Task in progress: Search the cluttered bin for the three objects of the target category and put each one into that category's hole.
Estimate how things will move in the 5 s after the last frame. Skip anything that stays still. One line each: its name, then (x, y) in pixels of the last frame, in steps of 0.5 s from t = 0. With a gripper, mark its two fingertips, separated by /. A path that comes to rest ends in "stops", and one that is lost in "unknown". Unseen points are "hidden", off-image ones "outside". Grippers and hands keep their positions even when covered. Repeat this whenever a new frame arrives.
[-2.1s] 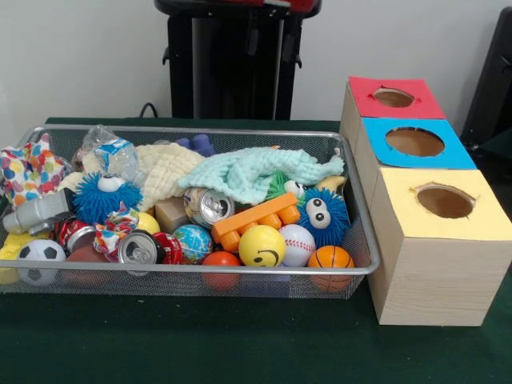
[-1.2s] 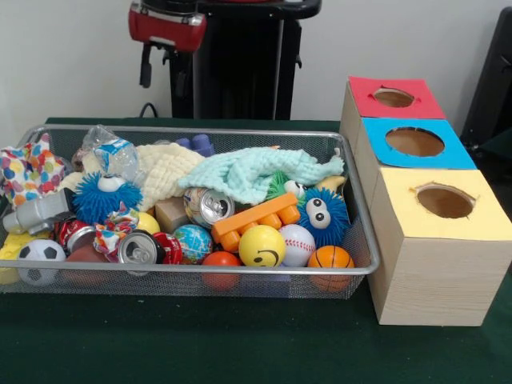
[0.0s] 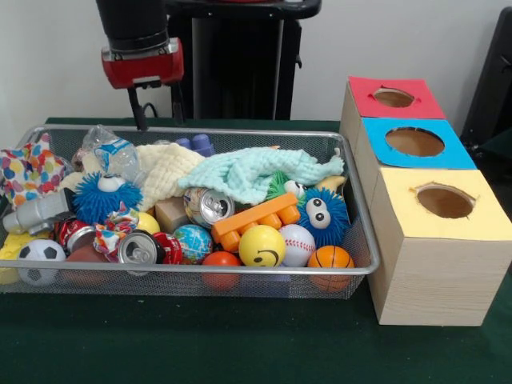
crushed clear plastic bottle with blue label: (112, 154) (112, 154) (112, 154) (112, 154) (114, 155) (120, 155) (121, 156) (112, 151) (100, 134) (119, 108) (183, 85)
gripper: (174, 127)/(146, 132) (178, 143)/(150, 154) (148, 159)/(120, 172) (126, 166)/(98, 178) (134, 169)/(109, 182) (144, 167)/(121, 180) (139, 173)/(115, 186) (132, 170)/(118, 178) (117, 147)/(102, 153) (126, 119)/(111, 124) (201, 99)/(189, 102)

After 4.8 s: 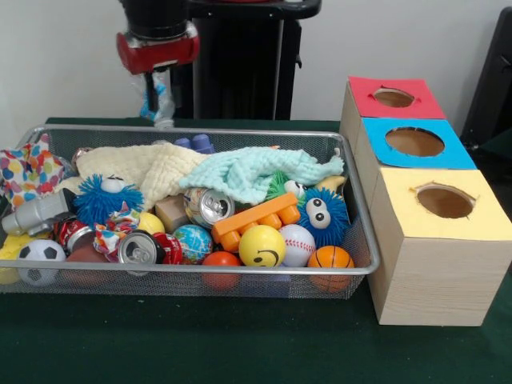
crushed clear plastic bottle with blue label: (154, 96) (226, 69) (291, 50) (334, 52) (353, 75) (357, 79) (367, 82) (398, 96) (404, 103) (403, 108) (403, 114)
gripper: (168, 108)/(157, 111) (244, 81)/(232, 83) (302, 54)/(289, 56) (351, 58)/(339, 60) (365, 81)/(354, 82) (369, 85)/(358, 85) (380, 85)/(369, 86) (410, 96)/(399, 96) (418, 109)/(407, 109) (415, 112)/(403, 113) (414, 123)/(403, 124)

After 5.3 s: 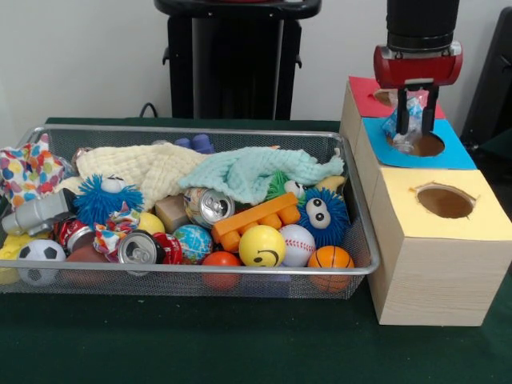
crushed clear plastic bottle with blue label: (405, 121) (412, 130) (419, 136) (421, 135) (426, 134) (428, 136) (426, 138) hidden hidden hidden hidden
gripper: (418, 132)/(407, 133) (422, 146)/(409, 147) (433, 151)/(404, 154) (434, 147)/(405, 150) (450, 127)/(420, 130) (458, 121)/(429, 125) (455, 121)/(425, 124) (436, 106)/(405, 108) (398, 103)/(365, 102) (336, 124)/(304, 121) (262, 122)/(231, 116)

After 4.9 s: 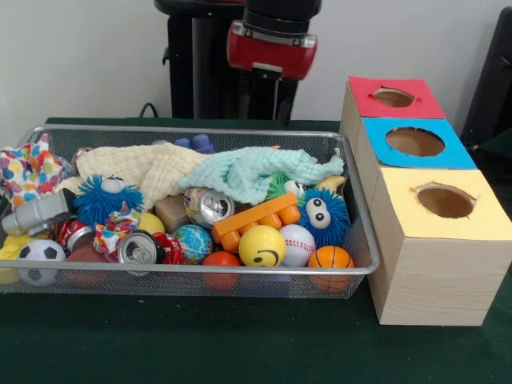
cream quilted cloth: (141, 171) (141, 171) (141, 171) (141, 171) (142, 172) (144, 170) (151, 163) (167, 146) (192, 117) (207, 79) (186, 56)
gripper: (271, 125)/(240, 119) (218, 110)/(188, 102) (157, 120)/(129, 110) (130, 158)/(104, 149) (149, 175)/(124, 168) (146, 173)/(146, 173) (160, 150)/(160, 150) (173, 109)/(173, 109) (185, 80)/(185, 80) (200, 21)/(200, 21) outside

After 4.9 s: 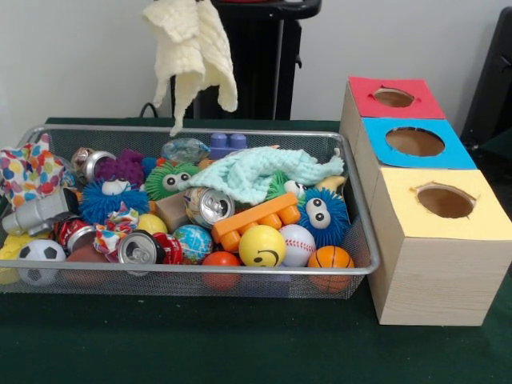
cream quilted cloth: (191, 54) (167, 62) (194, 83) (242, 93) (261, 133) (248, 211) (251, 216) stops
gripper: outside (161, 6)/(161, 6) (175, 31)/(175, 31) (235, 32)/(235, 32) (262, 59)/(262, 59) (255, 94)/(221, 87) (238, 83)/(203, 76) (203, 72)/(169, 65) (118, 86)/(89, 77) (89, 121)/(65, 113) (107, 148)/(82, 141)

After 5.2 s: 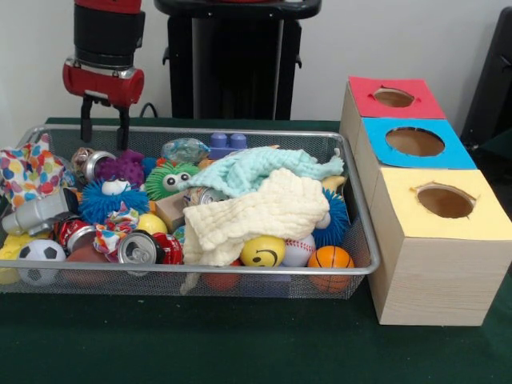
silver plastic toy tool: (40, 213) (40, 213) (40, 213) (38, 217) (34, 221) (36, 224) (39, 222) (40, 221) (38, 220) (35, 223) (34, 227)
crumpled polka-dot paper: (30, 173) (30, 173) (30, 173) (30, 177) (29, 180) (29, 183) (30, 181) (30, 179) (30, 178) (30, 181) (30, 185)
gripper: (112, 148)/(85, 142) (91, 147)/(62, 139) (60, 157)/(31, 148) (44, 195)/(16, 187) (40, 209)/(13, 200) (42, 212)/(13, 203) (48, 208)/(19, 200) (49, 195)/(20, 186) (45, 193)/(16, 185) (43, 201)/(14, 193) (41, 207)/(12, 199)

